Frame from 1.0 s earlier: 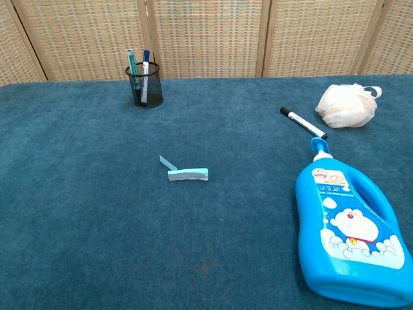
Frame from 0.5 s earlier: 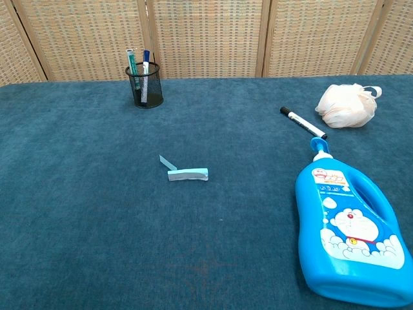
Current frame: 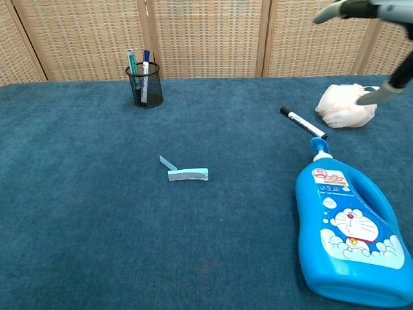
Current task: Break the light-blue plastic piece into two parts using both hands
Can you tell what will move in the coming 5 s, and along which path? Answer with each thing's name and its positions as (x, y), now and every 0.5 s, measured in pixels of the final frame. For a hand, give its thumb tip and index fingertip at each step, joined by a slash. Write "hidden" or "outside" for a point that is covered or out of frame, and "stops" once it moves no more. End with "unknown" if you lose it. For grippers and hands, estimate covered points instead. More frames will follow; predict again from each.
light-blue narrow pad: (188, 174) (188, 174) (188, 174) (188, 174) (185, 176) (188, 149) (201, 132) (200, 134) (194, 135) stops
thin light-blue strip: (168, 163) (168, 163) (168, 163) (168, 163) (164, 168) (163, 141) (172, 127) (172, 127) (167, 128) stops
left robot hand: outside outside outside outside outside outside outside (42, 110)/(65, 24) (110, 132)/(137, 72) (147, 136)/(162, 111) (163, 131)/(173, 117)
right robot hand: (358, 101)/(316, 21) (250, 156)/(225, 113) (207, 179)/(196, 155) (199, 180)/(193, 167) (196, 175)/(194, 169) (199, 150)/(196, 143) (212, 132)/(208, 125) (211, 133)/(208, 126) (206, 134)/(203, 127) stops

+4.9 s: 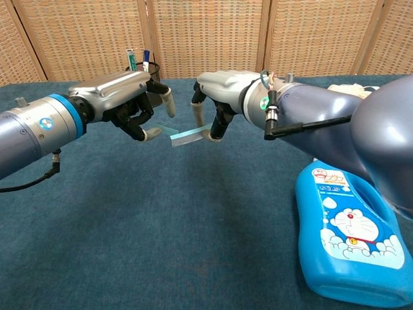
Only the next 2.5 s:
light-blue narrow pad: (192, 135) (197, 132) (202, 130) (217, 129) (215, 152) (215, 163)
thin light-blue strip: (165, 130) (170, 129) (169, 131) (128, 129) (111, 157) (105, 170)
left robot hand: (161, 130)/(172, 116) (171, 134)/(177, 124) (169, 132)/(172, 128) (125, 128)/(128, 123) (69, 136)/(84, 90) outside
right robot hand: (203, 134)/(200, 127) (208, 131)/(206, 124) (214, 129)/(210, 121) (229, 129)/(225, 121) (228, 152)/(215, 116) (257, 127)/(236, 66)

